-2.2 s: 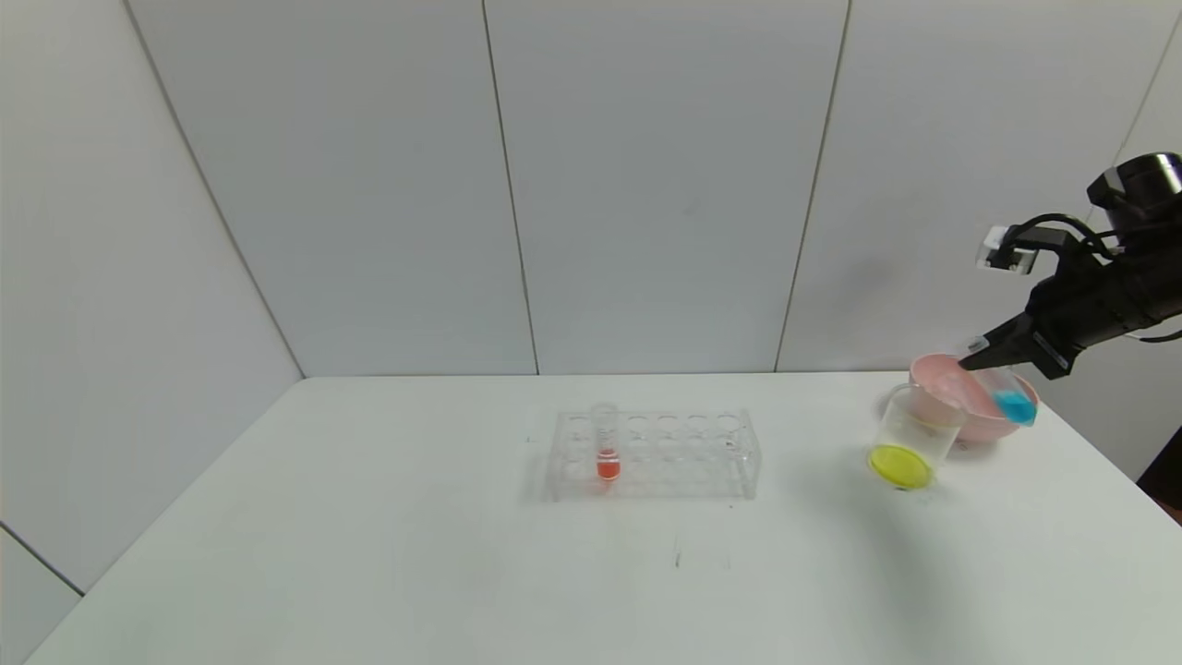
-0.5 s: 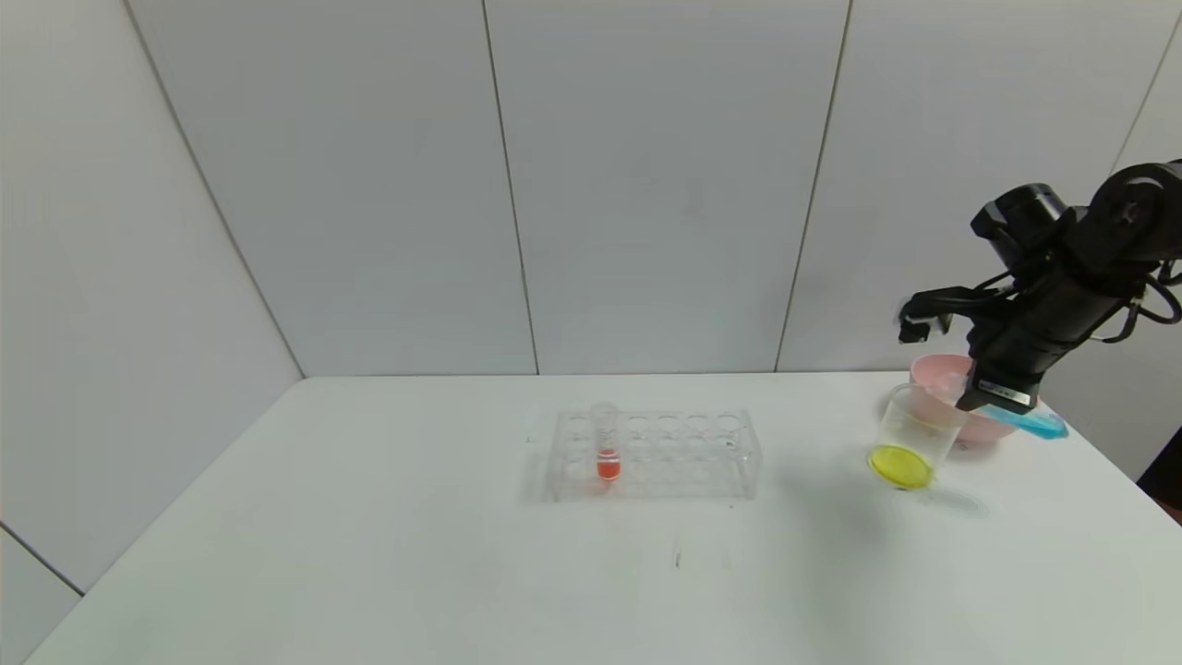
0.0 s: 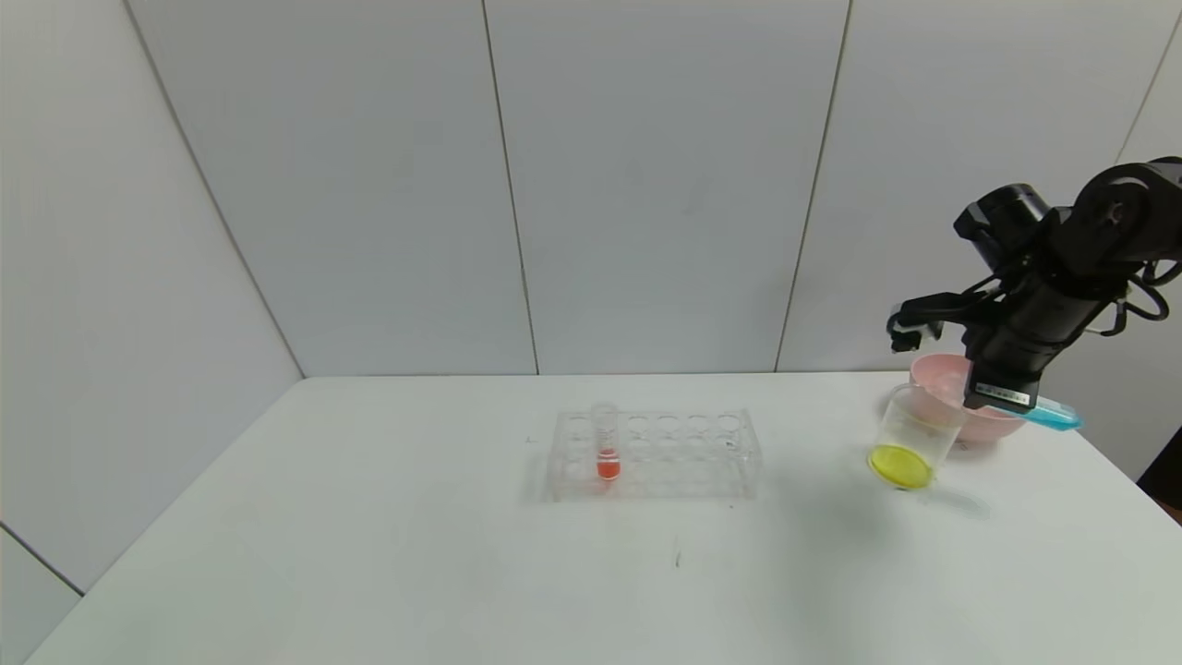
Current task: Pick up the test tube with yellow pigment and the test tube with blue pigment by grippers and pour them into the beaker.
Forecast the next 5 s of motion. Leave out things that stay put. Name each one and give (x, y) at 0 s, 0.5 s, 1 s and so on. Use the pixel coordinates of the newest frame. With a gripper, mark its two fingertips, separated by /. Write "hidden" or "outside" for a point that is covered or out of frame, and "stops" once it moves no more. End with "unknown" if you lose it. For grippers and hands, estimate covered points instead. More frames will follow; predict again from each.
test tube with blue pigment: (1010, 403) (1004, 401) (995, 399) (997, 391) (1003, 382) (1011, 374) (920, 335) (845, 313) (828, 325) (900, 324) (972, 324)
robot's right gripper: (969, 400)/(974, 380) (962, 396)/(966, 377) (956, 399)/(959, 379) (956, 396)/(958, 376) (964, 392)/(964, 370) (971, 386)/(968, 364) (896, 358)/(901, 338) (804, 243)/(821, 237) (822, 291)/(839, 286) (950, 305)/(967, 302) (1005, 281)/(1023, 280)

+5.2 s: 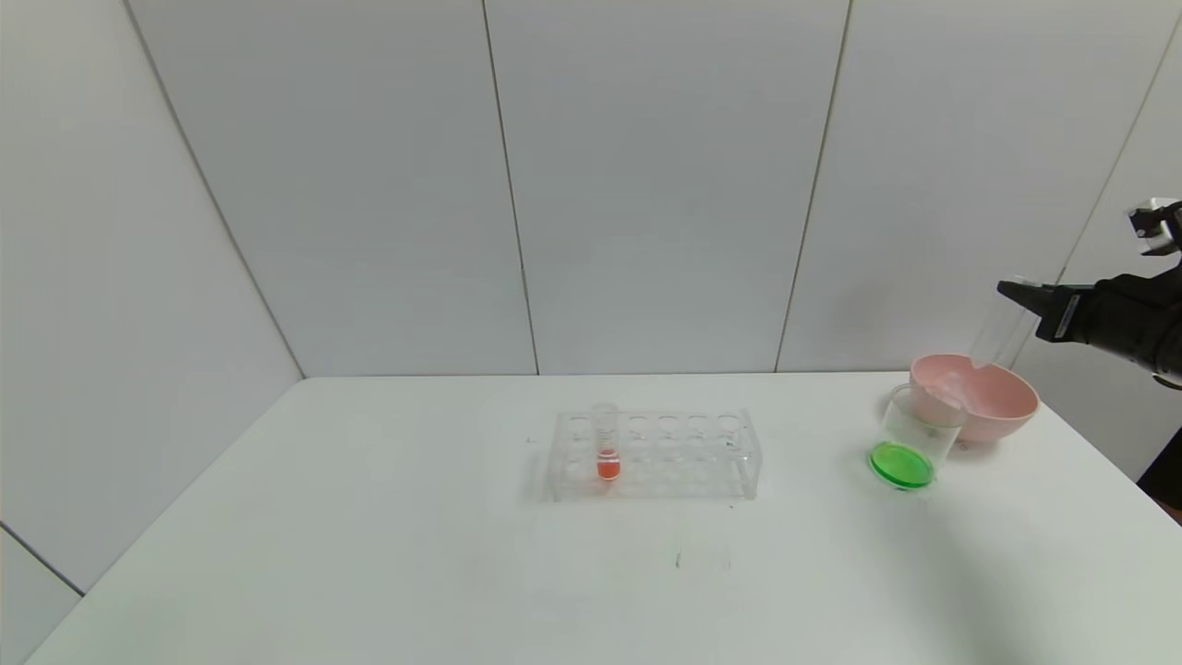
test tube with blue pigment: (1001, 323) (1006, 350) (983, 382) stops
robot's right gripper: (1013, 284)/(1031, 284) (1017, 313)/(1035, 315) (996, 324)/(1029, 327) (932, 297)/(986, 300) (828, 278)/(890, 279) (882, 228)/(960, 229) (1103, 168)/outside outside outside outside outside

